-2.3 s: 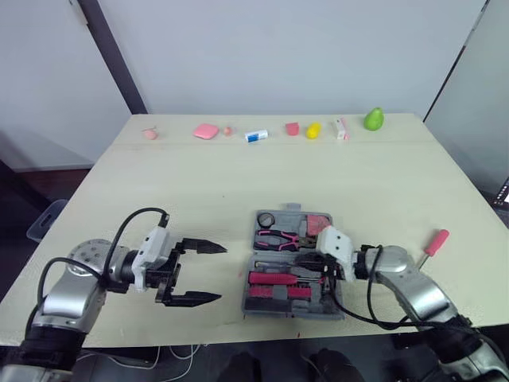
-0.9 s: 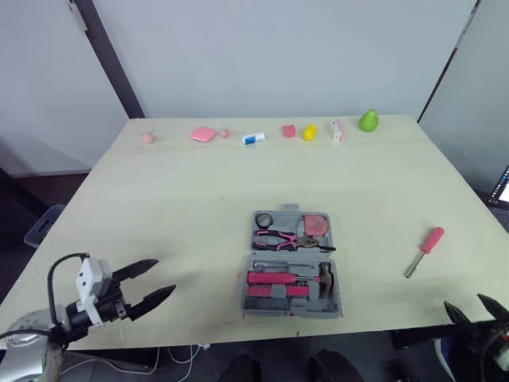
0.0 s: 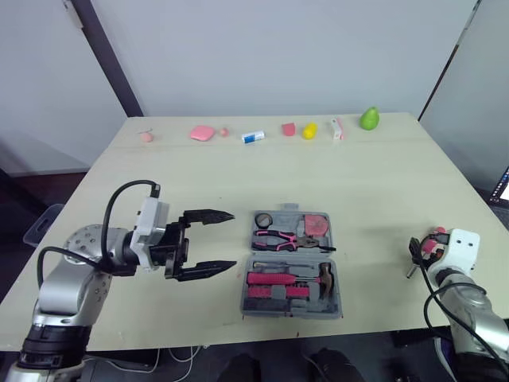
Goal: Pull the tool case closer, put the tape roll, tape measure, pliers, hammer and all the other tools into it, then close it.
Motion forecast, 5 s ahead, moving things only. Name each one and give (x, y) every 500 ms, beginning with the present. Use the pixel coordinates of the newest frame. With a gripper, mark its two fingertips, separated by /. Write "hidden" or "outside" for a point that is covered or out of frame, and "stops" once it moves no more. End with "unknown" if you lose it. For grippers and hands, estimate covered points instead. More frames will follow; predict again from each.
pink-handled screwdriver: (426, 250) (425, 248) (402, 244) (325, 254) (288, 285) (289, 298) (287, 302) stops
left gripper: (235, 217)/(237, 263) (240, 217)/(240, 265) (239, 221)/(237, 268) (238, 224)/(232, 271) (230, 240)/(222, 287) (224, 255)/(213, 304) (220, 264)/(208, 315) (217, 271)/(204, 321) (214, 270)/(202, 321) (211, 270)/(200, 320) (210, 271)/(199, 321)
right gripper: (436, 245)/(414, 245) (429, 248)/(420, 246) (405, 243)/(398, 245) (324, 251)/(319, 260) (283, 285)/(282, 291) (289, 294)/(287, 301) (285, 298)/(284, 305) (283, 300)/(282, 307) (280, 300)/(280, 306) stops

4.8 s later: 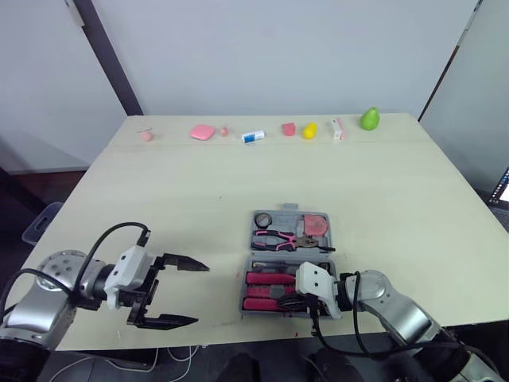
left gripper: (210, 270)/(199, 320) (210, 256)/(209, 298) (191, 254)/(201, 286) (188, 257)/(200, 284) (205, 254)/(214, 276) (221, 250)/(227, 267) (241, 252)/(241, 256) (249, 252)/(249, 254) (252, 252)/(252, 255) (258, 252)/(258, 255) (260, 254)/(260, 257)
right gripper: (277, 301)/(277, 304) (309, 269)/(309, 272) (388, 265)/(377, 276) (413, 271)/(396, 285) (389, 262)/(377, 274) (364, 253)/(357, 263) (342, 253)/(341, 256) (335, 256)/(335, 259) (332, 257)/(332, 259) stops

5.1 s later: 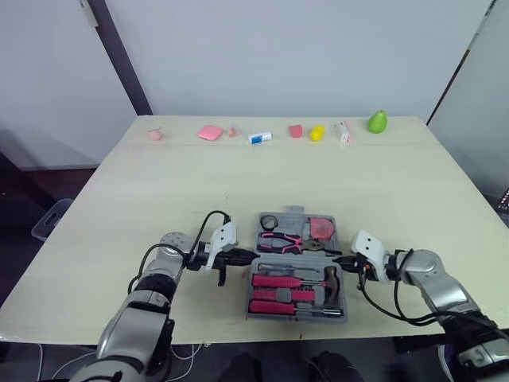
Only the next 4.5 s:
grey tool case: (297, 267) (297, 276) (297, 276) (297, 276) (297, 276) (297, 276) (297, 276) (293, 275) (293, 272) (297, 293)
pink-handled screwdriver: (293, 309) (293, 322) stops
black tape roll: (269, 223) (265, 231) (265, 231) (265, 231) (265, 231) (265, 231) (265, 231) (260, 230) (258, 224) hidden
left gripper: (260, 255)/(260, 257) (258, 266)/(258, 268) (258, 267)/(258, 269) (258, 267)/(258, 269) (259, 267)/(259, 269) (261, 268)/(261, 270) (270, 302)/(269, 305) (274, 308)/(273, 311) (274, 308)/(273, 311) (228, 302)/(227, 305)
right gripper: (332, 259)/(332, 262) (332, 267)/(332, 269) (331, 267)/(331, 269) (331, 267)/(331, 269) (336, 258)/(334, 262) (348, 237)/(340, 246) (328, 230)/(328, 233) (311, 228)/(315, 233) (312, 224)/(316, 230) (328, 246)/(333, 257)

